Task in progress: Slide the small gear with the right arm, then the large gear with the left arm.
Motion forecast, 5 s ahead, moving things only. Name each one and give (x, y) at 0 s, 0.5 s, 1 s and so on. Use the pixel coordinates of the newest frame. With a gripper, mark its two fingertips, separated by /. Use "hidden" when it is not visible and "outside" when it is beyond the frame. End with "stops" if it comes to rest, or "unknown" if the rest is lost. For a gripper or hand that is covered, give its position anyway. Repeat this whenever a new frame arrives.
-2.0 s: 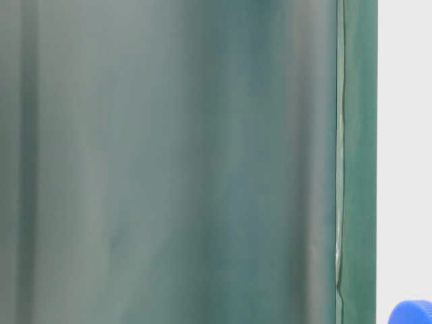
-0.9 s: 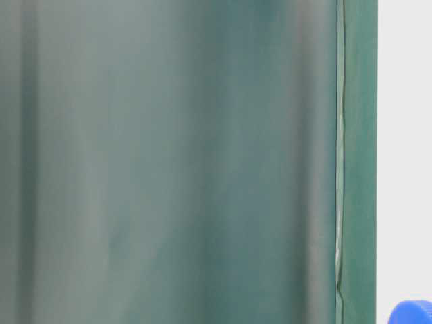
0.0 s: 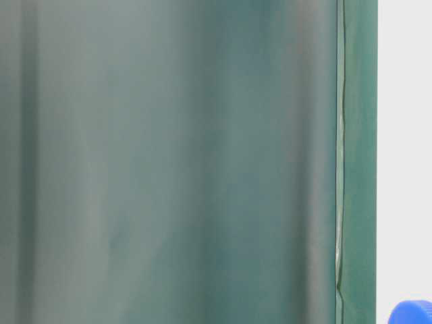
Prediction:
small blue gear: hidden hidden hidden hidden hidden hidden (412, 50) (414, 172) (416, 258) (416, 258) (416, 236)
large blue gear: (412, 315) (412, 315) (412, 315) (412, 315) (412, 315) (412, 315) (412, 315) (412, 315) hidden hidden (414, 323)
right gripper: outside outside outside outside outside outside (398, 50)/(399, 44) (399, 174)/(400, 167) (402, 265)/(404, 257) (403, 264)/(405, 255) (406, 241)/(407, 233)

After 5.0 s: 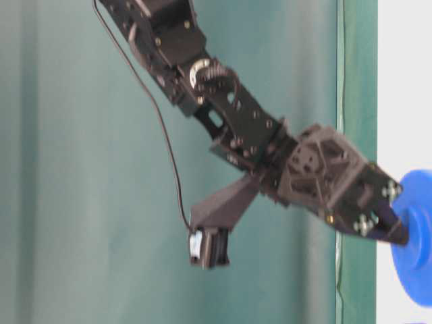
small blue gear: (416, 237) (416, 98) (414, 31) hidden hidden hidden hidden hidden hidden hidden hidden
right gripper: (406, 242)/(407, 234) (406, 102)/(408, 96) outside outside outside outside outside outside outside outside outside

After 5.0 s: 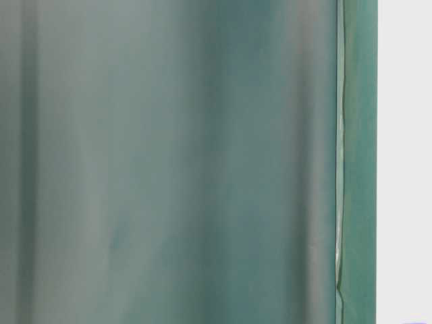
large blue gear: (414, 323) (413, 320) (412, 318) (410, 299) (407, 279) (406, 221) (406, 136) (405, 51) (406, 80) (406, 142) (407, 203)
left gripper: outside outside outside outside (389, 269)/(390, 277) (389, 214)/(390, 221) (388, 120)/(390, 127) (387, 25)/(390, 32) (388, 59)/(391, 66) (390, 128)/(392, 136) (392, 197)/(393, 205)

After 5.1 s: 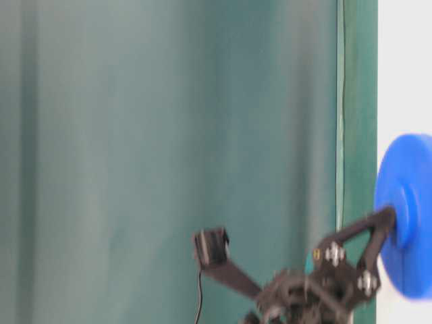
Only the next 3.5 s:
large blue gear: (407, 215) (407, 284) (406, 306) (406, 308) (406, 318) stops
right gripper: outside outside (265, 0)/(267, 0) (265, 0)/(267, 0) (265, 0)/(267, 0) (265, 0)/(267, 0) (264, 1)/(267, 0) (270, 13)/(277, 9)
left gripper: (392, 211)/(394, 219) (395, 305)/(397, 313) outside outside outside outside outside outside

